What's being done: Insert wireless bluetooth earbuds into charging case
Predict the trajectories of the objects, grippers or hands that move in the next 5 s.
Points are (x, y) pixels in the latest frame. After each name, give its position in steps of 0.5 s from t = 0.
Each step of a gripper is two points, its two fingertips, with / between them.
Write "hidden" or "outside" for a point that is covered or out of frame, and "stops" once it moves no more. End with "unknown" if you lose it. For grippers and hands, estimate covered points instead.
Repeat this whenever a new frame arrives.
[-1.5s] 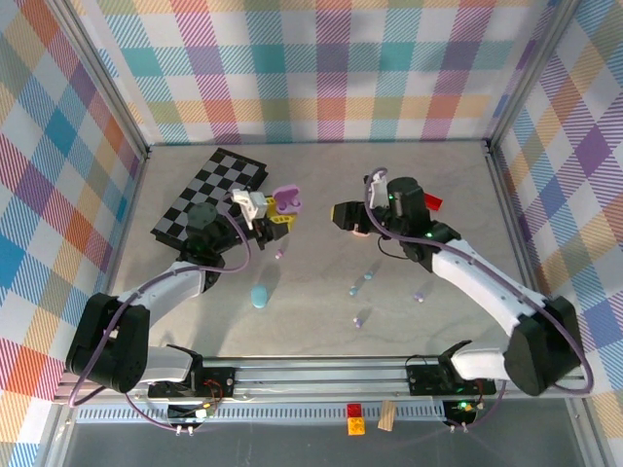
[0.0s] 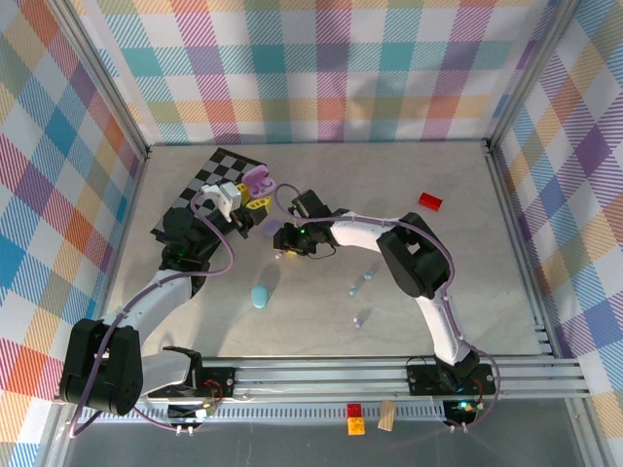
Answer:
pink-purple charging case: (258, 182) (258, 182) (258, 182) (258, 182) (276, 193) (300, 204) (324, 215) (334, 219) stops
pink-purple earbud: (279, 254) (276, 256) (273, 258) (286, 260) hidden hidden hidden hidden hidden (331, 223) (329, 225)
robot's left gripper: (261, 184)/(270, 194) (261, 184)/(269, 194) (261, 184)/(270, 194) (261, 184)/(270, 194) (281, 196)/(288, 207) (323, 210)/(328, 221) (337, 218)/(342, 230) stops
robot's right gripper: (278, 243)/(287, 245) (275, 248)/(282, 249) (274, 250)/(279, 250) (287, 251)/(292, 252) (337, 226)/(342, 227) (351, 208)/(357, 208) (344, 211)/(349, 211) (338, 214)/(343, 214) (336, 214)/(346, 214) (345, 203)/(362, 203) (336, 194)/(359, 197)

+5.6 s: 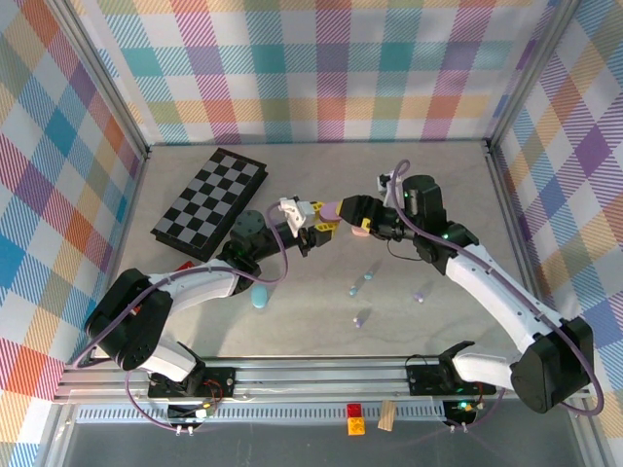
pink-purple charging case: (331, 212) (334, 214) (336, 217) (325, 237) (313, 230) (316, 232) (316, 232) (316, 232) (316, 232) (316, 232) hidden
blue charging case: (259, 297) (259, 297) (259, 297) (259, 297) (259, 297) (259, 297) (259, 297) (259, 297) hidden hidden (324, 248)
robot's left gripper: (333, 210)/(339, 221) (334, 208)/(340, 219) (318, 210)/(334, 240) (277, 226)/(304, 248) (231, 264)/(266, 264) (231, 283)/(265, 282) (251, 290)/(277, 290) (254, 295)/(273, 295) (255, 297)/(269, 298) (277, 270)/(288, 274) (323, 244)/(330, 258)
robot's right gripper: (341, 205)/(358, 213) (337, 201)/(340, 205) (343, 206)/(347, 209) (328, 229)/(333, 232) (314, 218)/(322, 223) (325, 213)/(344, 221) (334, 213)/(354, 221) (335, 213)/(355, 221) (336, 212)/(356, 220) (350, 208)/(369, 215) (363, 223)/(382, 229)

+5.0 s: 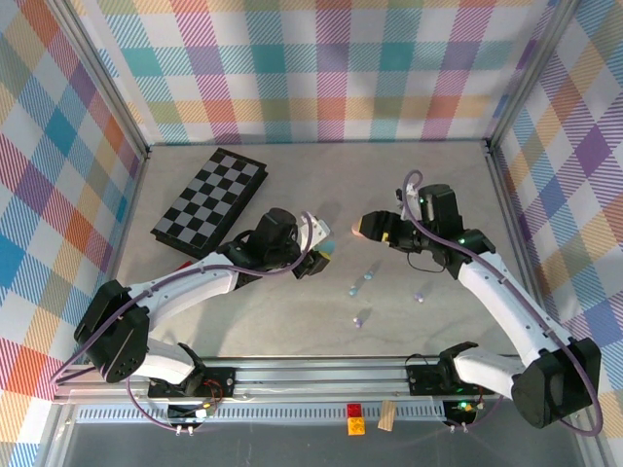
blue charging case: (324, 248) (336, 249) (338, 247) (341, 238) (347, 224) (348, 221) (349, 221) (349, 222) (349, 222) (350, 223) (349, 227)
robot's left gripper: (322, 244)/(329, 257) (338, 246)/(342, 263) (342, 245)/(344, 259) (332, 221)/(345, 256) (335, 209)/(346, 241) (345, 212)/(351, 237) (349, 216)/(353, 235) (351, 217)/(354, 234) (352, 216)/(355, 235) (353, 219)/(356, 233) (350, 225)/(351, 238)
robot's right gripper: (363, 223)/(382, 228) (352, 240)/(365, 245) (344, 242)/(351, 246) (352, 231)/(355, 234) (356, 214)/(355, 218) (358, 210)/(357, 215) (358, 210)/(357, 215) (358, 212)/(357, 216) (358, 212)/(357, 216) (358, 211)/(357, 216) (359, 203)/(371, 205)

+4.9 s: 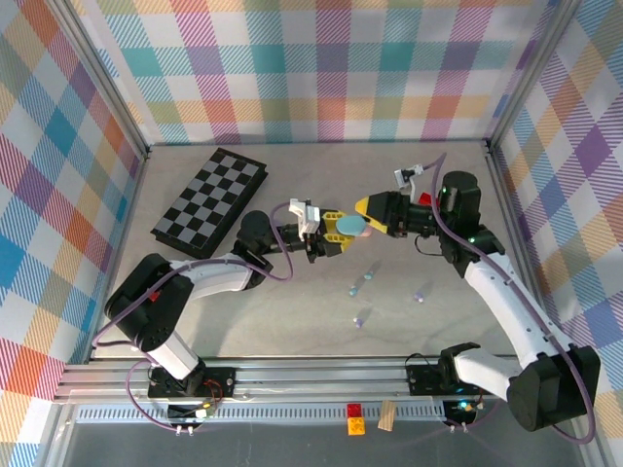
blue charging case: (350, 226) (345, 234) (341, 238) (338, 238) (336, 239) (336, 239) (338, 240) (340, 240) (342, 238) (342, 232) (341, 231)
robot's left gripper: (352, 223)/(354, 236) (344, 235)/(345, 248) (343, 237)/(344, 250) (342, 240)/(342, 252) (340, 241)/(340, 254) (340, 242)/(340, 255) (340, 243)/(339, 256) (340, 248)/(338, 262) (340, 233)/(340, 262) (343, 232)/(343, 256) (344, 235)/(344, 250)
robot's right gripper: (359, 202)/(367, 209) (340, 245)/(355, 215) (341, 236)/(358, 207) (343, 222)/(364, 194) (346, 216)/(361, 197) (345, 226)/(356, 209) (347, 226)/(356, 211) (345, 230)/(346, 229) (352, 217)/(352, 216) stops

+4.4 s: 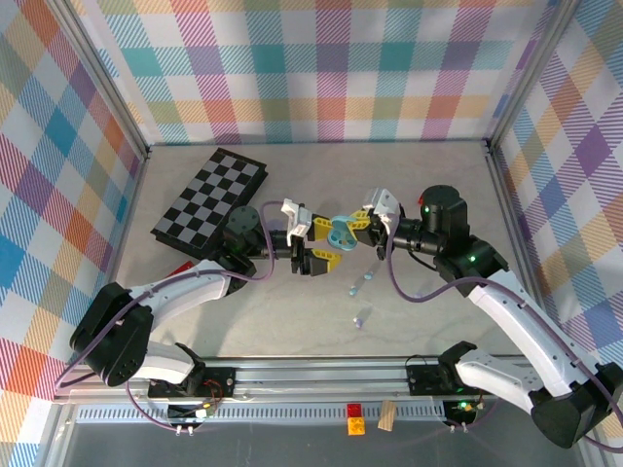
blue charging case: (343, 233) (342, 231) (340, 230) (334, 226) (322, 217) (317, 215) (311, 212) (300, 206) (284, 197) (268, 188) (258, 182)
robot's left gripper: (343, 233)/(342, 258) (344, 234)/(344, 250) (344, 236)/(344, 249) (332, 227)/(334, 240) (321, 219)/(324, 230) (319, 219)/(322, 230) (311, 215)/(314, 226) (303, 209)/(307, 220) (293, 205)/(298, 216) (260, 186)/(267, 195) (259, 186)/(267, 194)
robot's right gripper: (352, 217)/(353, 215) (351, 217)/(351, 216) (349, 220)/(354, 212) (362, 235)/(386, 209) (373, 252)/(394, 254) (361, 265)/(380, 270) (356, 261)/(375, 264) (357, 272)/(375, 274) (363, 271)/(386, 271) (361, 273)/(376, 266) (367, 270)/(375, 266)

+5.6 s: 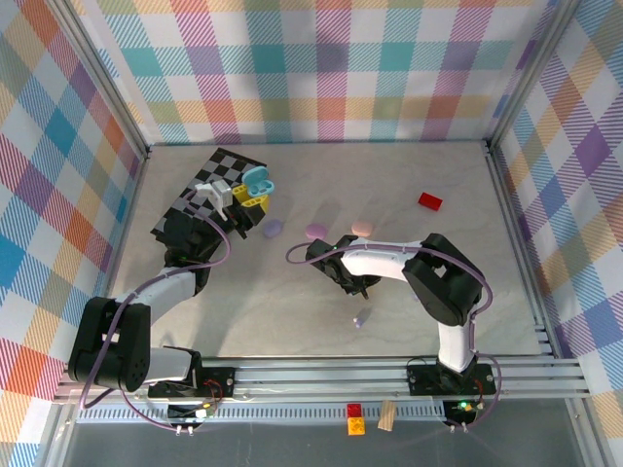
blue charging case: (258, 182) (258, 182) (263, 186) (279, 197) (306, 217) (323, 233) (331, 240) (332, 240) (332, 235) (306, 211) (303, 210)
blue earbud: hidden hidden hidden hidden hidden hidden (338, 246) (337, 246) (338, 243) (312, 218) (310, 217)
robot's left gripper: (259, 186)/(267, 195) (260, 187)/(267, 195) (260, 187)/(267, 195) (283, 200)/(289, 210) (308, 222)/(313, 232) (328, 237)/(330, 249) (333, 242)/(335, 254) (334, 242)/(335, 254) (331, 236)/(333, 248) (308, 214)/(312, 225) (305, 213)/(309, 224)
robot's right gripper: (368, 275)/(375, 271) (370, 275)/(375, 271) (369, 273)/(374, 271) (369, 262)/(375, 262) (367, 256)/(372, 257) (354, 237)/(358, 237) (342, 239)/(346, 238) (342, 240)/(347, 240) (349, 241)/(360, 237) (360, 269)/(373, 271) (349, 285)/(362, 287)

